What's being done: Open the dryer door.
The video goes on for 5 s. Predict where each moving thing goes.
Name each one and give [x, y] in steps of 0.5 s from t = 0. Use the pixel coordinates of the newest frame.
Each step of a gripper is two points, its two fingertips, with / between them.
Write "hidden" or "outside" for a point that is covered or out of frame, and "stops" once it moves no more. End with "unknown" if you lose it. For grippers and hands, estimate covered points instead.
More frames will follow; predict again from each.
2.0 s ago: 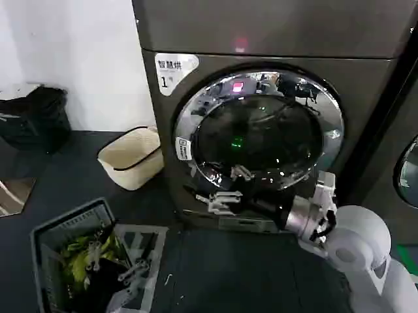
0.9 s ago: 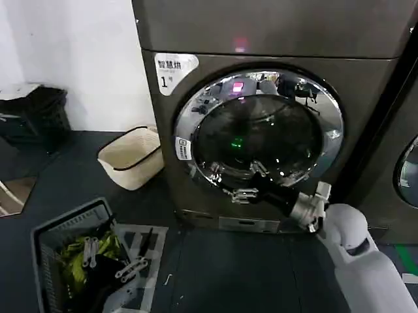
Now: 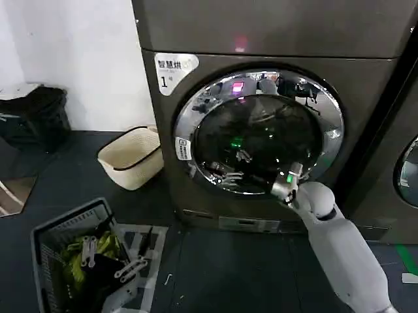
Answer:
round chrome and glass dryer door: [259, 132] [259, 132] [259, 132] [259, 132] [259, 132] [259, 132] [259, 132] [259, 141] [260, 153] [266, 165] [272, 175]
left gripper: [114, 213]/[152, 226] [114, 213]/[151, 226] [112, 212]/[150, 226] [110, 212]/[149, 226] [110, 212]/[148, 226] [109, 212]/[147, 225] [108, 213]/[146, 225] [105, 208]/[140, 222] [105, 197]/[139, 211] [118, 178]/[148, 195] [146, 165]/[171, 186]
right gripper: [209, 173]/[227, 150] [199, 164]/[216, 142] [184, 161]/[204, 142] [179, 159]/[199, 140] [174, 160]/[195, 141] [174, 163]/[194, 143] [173, 166]/[193, 145] [184, 190]/[196, 164] [202, 216]/[203, 181] [226, 237]/[220, 199] [260, 252]/[251, 210]

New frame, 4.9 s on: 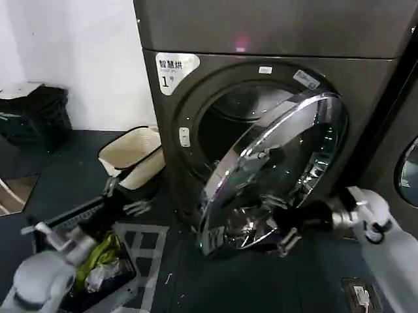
round chrome and glass dryer door: [271, 173] [274, 179] [281, 187] [312, 203] [358, 217] [389, 213] [402, 201] [402, 194] [402, 189] stops
left gripper: [135, 166]/[161, 185] [190, 164]/[210, 190] [231, 168]/[251, 205] [266, 170]/[288, 204] [297, 170]/[323, 203] [329, 171]/[356, 203] [341, 166]/[366, 196] [343, 168]/[366, 198] [312, 173]/[334, 202] [232, 185]/[253, 208] [152, 197]/[175, 214]
right gripper: [251, 250]/[242, 209] [293, 259]/[285, 216] [369, 244]/[391, 212] outside outside outside outside outside outside outside outside

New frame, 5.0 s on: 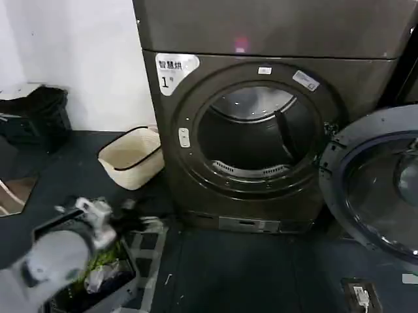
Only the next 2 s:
left gripper: [152, 197]/[175, 214] [98, 205]/[117, 218] [71, 215]/[88, 210] [63, 225]/[78, 216] [54, 235]/[68, 222]

